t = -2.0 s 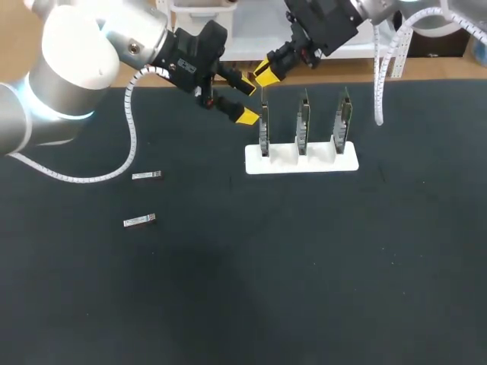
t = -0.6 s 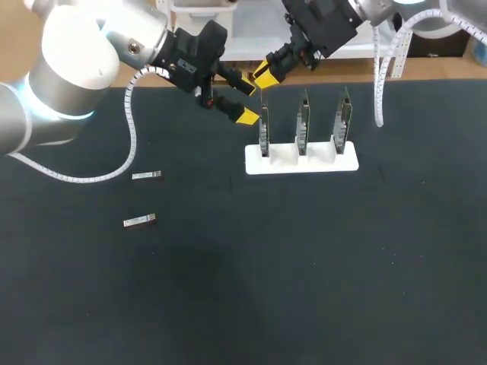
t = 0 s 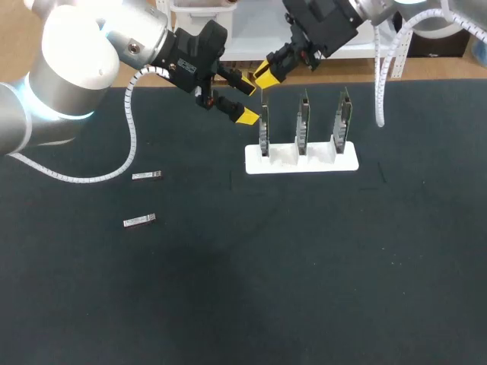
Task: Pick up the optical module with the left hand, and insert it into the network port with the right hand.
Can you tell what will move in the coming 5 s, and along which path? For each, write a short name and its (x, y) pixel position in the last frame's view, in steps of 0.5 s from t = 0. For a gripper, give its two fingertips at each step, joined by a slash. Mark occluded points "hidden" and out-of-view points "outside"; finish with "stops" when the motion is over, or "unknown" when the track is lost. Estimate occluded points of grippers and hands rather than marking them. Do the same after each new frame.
silver optical module: (263, 90) (264, 88) (266, 90) (265, 91) (264, 91) (262, 91) (262, 91) (262, 93) (263, 95) (263, 98) (264, 101)
robot's right gripper: (258, 83)/(258, 78) (261, 80)/(260, 75) (263, 82)/(262, 77) (263, 84)/(262, 79) (262, 83)/(261, 78) (259, 83)/(258, 78) (260, 84)/(259, 79) (259, 86)/(258, 81) (259, 89)/(258, 84) (259, 91)/(258, 86) (260, 95)/(259, 90)

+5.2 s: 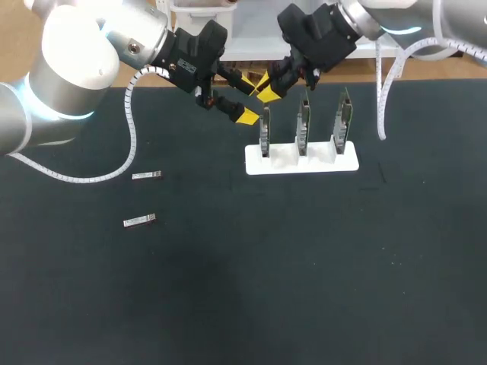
robot's right gripper: (261, 97)/(260, 92) (261, 99)/(258, 76) (277, 98)/(274, 68) (280, 96)/(278, 80) (273, 88)/(273, 88) (265, 90)/(265, 90) (260, 90)/(260, 90) (260, 92)/(260, 92) (260, 94)/(260, 94) (260, 97)/(260, 96) (260, 98)/(260, 98)

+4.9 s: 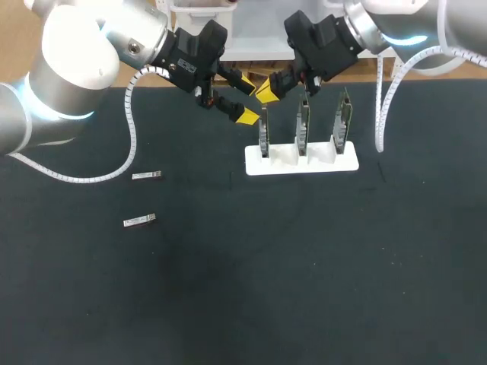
robot's right gripper: (260, 98)/(260, 97) (260, 98)/(260, 97) (259, 92)/(259, 92) (275, 74)/(275, 74) (309, 72)/(309, 72) (324, 85)/(324, 85) (329, 90)/(329, 89) (325, 88)/(325, 88) (320, 88)/(320, 88) (321, 89)/(321, 89) (324, 91)/(324, 91)

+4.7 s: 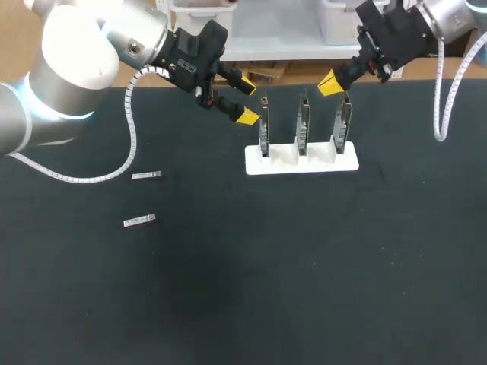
robot's left gripper: (252, 92)/(255, 119) (252, 92)/(255, 119) (252, 92)/(255, 119) (252, 92)/(255, 119) (231, 108)/(238, 133) (196, 135)/(203, 162) (172, 143)/(177, 170) (171, 140)/(177, 167) (180, 133)/(181, 165) (149, 148)/(151, 182) (134, 155)/(136, 189)
robot's right gripper: (322, 90)/(322, 90) (325, 91)/(324, 91) (327, 102)/(322, 83) (328, 105)/(322, 80) stops

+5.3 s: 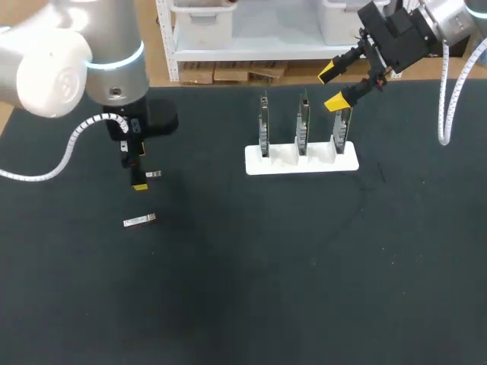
silver optical module: (147, 176) (147, 176) (147, 176) (147, 176) (147, 176) (147, 177) (148, 177) (148, 166) (149, 153) (161, 135) (180, 115)
robot's left gripper: (139, 155)/(141, 187) (139, 158)/(142, 188) (134, 167)/(140, 196) (135, 166)/(141, 196) (137, 167)/(141, 198) (138, 168)/(141, 197) (138, 178)/(139, 186) (142, 175)/(143, 180) (147, 153)/(147, 158) (140, 151)/(141, 155) (172, 119)/(172, 124)

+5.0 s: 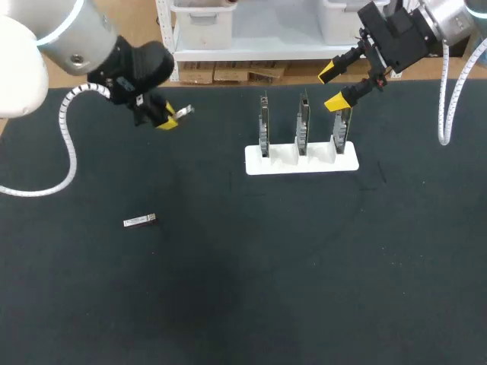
silver optical module: (180, 115) (186, 82) (190, 74) (215, 62) (239, 50) (265, 51) (272, 52) (273, 47) (297, 53) (308, 59) (316, 65)
robot's left gripper: (172, 119)/(172, 124) (179, 87)/(180, 92) (183, 77)/(184, 83) (229, 60)/(229, 66) (239, 53)/(239, 58) (261, 56)/(261, 62) (270, 58)/(269, 64) (271, 55)/(270, 60) (298, 63)/(298, 69) (310, 67)/(309, 73) (317, 76)/(316, 81)

